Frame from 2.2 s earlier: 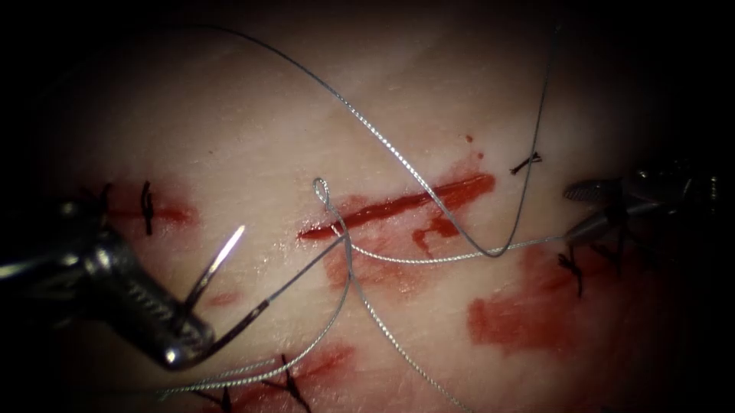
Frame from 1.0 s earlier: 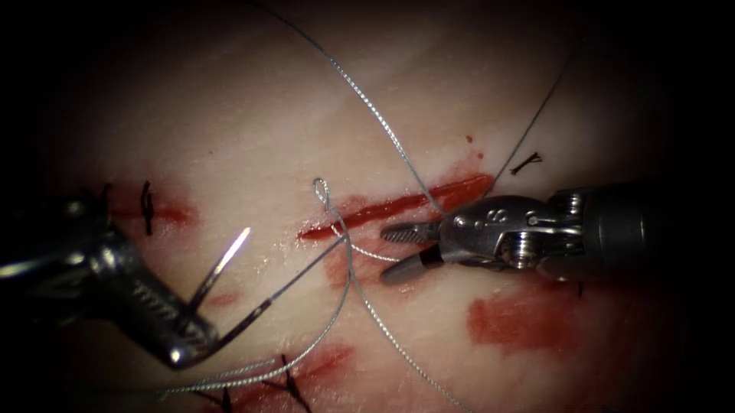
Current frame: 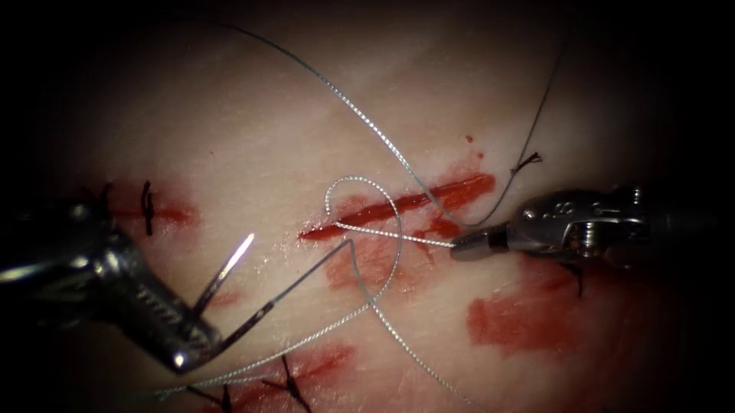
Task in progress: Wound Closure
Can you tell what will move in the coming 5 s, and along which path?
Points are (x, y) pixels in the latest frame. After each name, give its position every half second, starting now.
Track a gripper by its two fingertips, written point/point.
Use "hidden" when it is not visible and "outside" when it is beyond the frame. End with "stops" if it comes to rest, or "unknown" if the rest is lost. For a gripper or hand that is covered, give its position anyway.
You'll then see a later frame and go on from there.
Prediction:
curved metal suture needle: (222, 313) (221, 316) (221, 319) (225, 319) (233, 321) (239, 326) (240, 327) stops
grey braided suture thread: (382, 233) (360, 226) (356, 236) (353, 242) (350, 245) (348, 247) (345, 245) (351, 226) (350, 221) (349, 227) (340, 225)
left gripper: (195, 359)/(180, 372) (194, 362)/(179, 375) (193, 366)/(178, 379) (197, 368)/(183, 380) (206, 370)/(191, 383) (212, 374)/(197, 387) (214, 375)/(199, 388) (212, 380)/(197, 392) (212, 381)/(197, 394) (213, 381)/(198, 394) (217, 381)/(203, 394)
right gripper: (451, 243)/(451, 254) (634, 193)/(635, 203) outside (473, 224)/(473, 250) (426, 247)/(427, 274) (381, 231)/(380, 287) (377, 248)/(378, 258) (599, 177)/(602, 186) outside outside (415, 243)/(417, 279)

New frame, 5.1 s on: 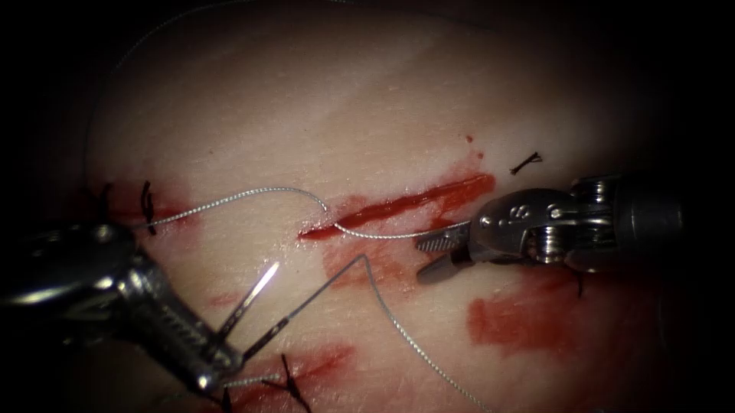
grey braided suture thread: (339, 225) (336, 225) (334, 225) (343, 222) (351, 222) (358, 232) (350, 231) (343, 231) (340, 231) (349, 230) (364, 229)
right gripper: (415, 243)/(417, 279) (396, 219)/(397, 260) (376, 245)/(377, 256) (508, 207)/(510, 216) (622, 173)/(625, 182) outside (498, 178)/(494, 233) (444, 208)/(443, 256) (394, 228)/(394, 261) (472, 211)/(473, 227) (557, 198)/(559, 209)

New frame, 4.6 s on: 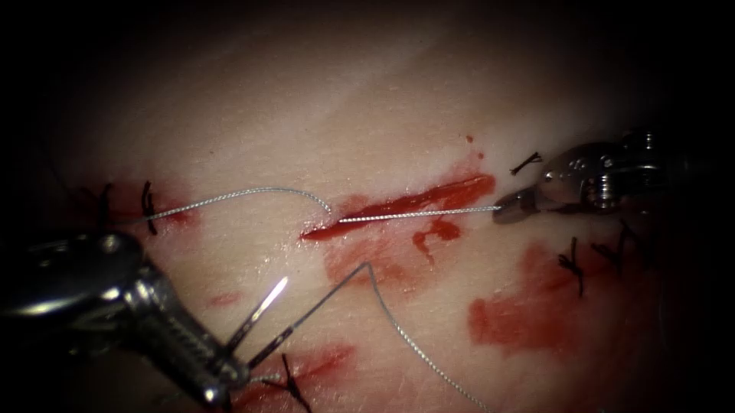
grey braided suture thread: (351, 229) (367, 229) (381, 227) (400, 218) (404, 225) (393, 229) (379, 229) (374, 231) (382, 240) (396, 250) (404, 254)
right gripper: (494, 206)/(495, 219) (573, 196)/(575, 207) (630, 184)/(632, 194) (659, 184)/(660, 194) (658, 172)/(655, 204) (567, 173)/(564, 225) (460, 190)/(461, 248) (421, 214)/(425, 260) (452, 231)/(453, 240) (496, 218)/(497, 227) (516, 220)/(517, 229)

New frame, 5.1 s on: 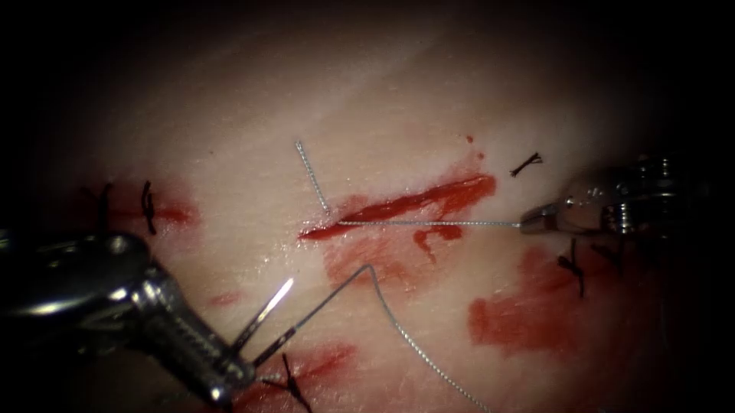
curved metal suture needle: (255, 341) (288, 303) (322, 266) (355, 228) (362, 230) (369, 231) (376, 233) (385, 228) (395, 222) (383, 195) (365, 174)
grey braided suture thread: (405, 255) (417, 232) (428, 209) (440, 186) (439, 185) (439, 185) (439, 185) (456, 183) (473, 181) (488, 182) (498, 193)
left gripper: (230, 389)/(216, 403) (278, 359)/(266, 376) (325, 329)/(317, 350) (373, 299)/(367, 324) (381, 301)/(376, 325) (389, 302)/(384, 326) (396, 304)/(392, 327) (355, 267)/(349, 289) (313, 230)/(307, 250) (310, 245)/(306, 261) (319, 253)/(316, 265)
right gripper: (520, 220)/(521, 229) (484, 207)/(490, 224) (448, 193)/(459, 218) (412, 180)/(427, 212) (392, 182)/(408, 211) (372, 183)/(389, 211) (353, 185)/(370, 210) (373, 180)/(381, 200) (393, 175)/(393, 191) (391, 143)/(386, 159) (377, 121)/(373, 139)

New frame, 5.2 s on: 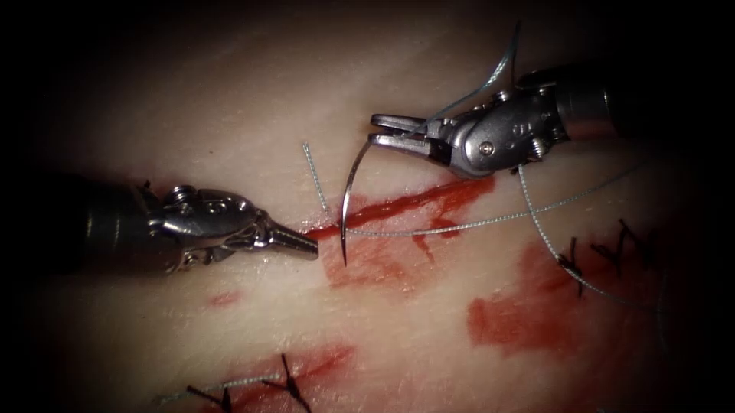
curved metal suture needle: (359, 171) (369, 165) (373, 161) (367, 166) (348, 170) (337, 168) (341, 168) (338, 168) (332, 178) (334, 168) (333, 171)
grey braided suture thread: (502, 198) (505, 200) (508, 201) (503, 186) (494, 176) (487, 171) (488, 170) (483, 170) (473, 176) (481, 170) (479, 171)
left gripper: (318, 244)/(316, 256) (322, 242)/(320, 253) (325, 241)/(323, 251) (327, 225)/(324, 232) (324, 215)/(322, 222) (316, 212)/(314, 219) stops
right gripper: (372, 119)/(369, 139) (384, 112)/(380, 131) (389, 108)/(387, 127) (380, 116)/(378, 136) (356, 121)/(354, 140) (341, 121)/(340, 139) (345, 120)/(344, 138) (338, 122)/(337, 140) (331, 135)/(330, 151) (334, 122)/(333, 140) (332, 126)/(331, 143)

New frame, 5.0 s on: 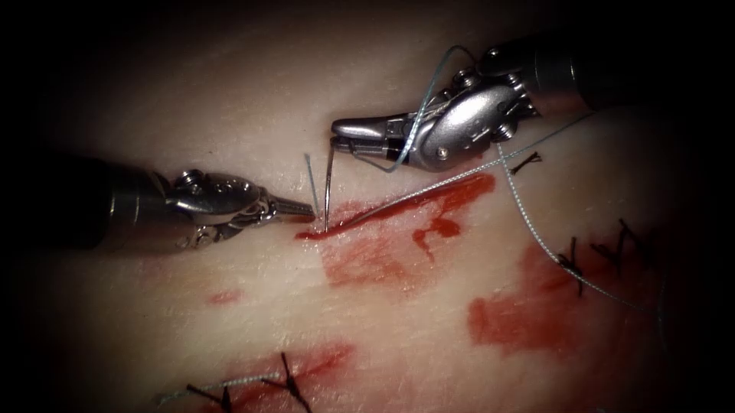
curved metal suture needle: (333, 171) (334, 173) (331, 175) (327, 176) (324, 173) (324, 173) (323, 174) (323, 176) (325, 178) (328, 184) (332, 193)
grey braided suture thread: (479, 171) (480, 171) (476, 170) (471, 169) (470, 166) (470, 164) (468, 163) (469, 164) (471, 165) (465, 169) (457, 173)
right gripper: (332, 126)/(331, 143) (330, 128)/(330, 145) (323, 128)/(323, 146) (315, 129)/(316, 146) (313, 126)/(313, 143) (312, 125)/(313, 142) (307, 125)/(309, 143) (305, 128)/(309, 146) (305, 133)/(310, 150) (310, 140)/(314, 155) (315, 147)/(318, 162)

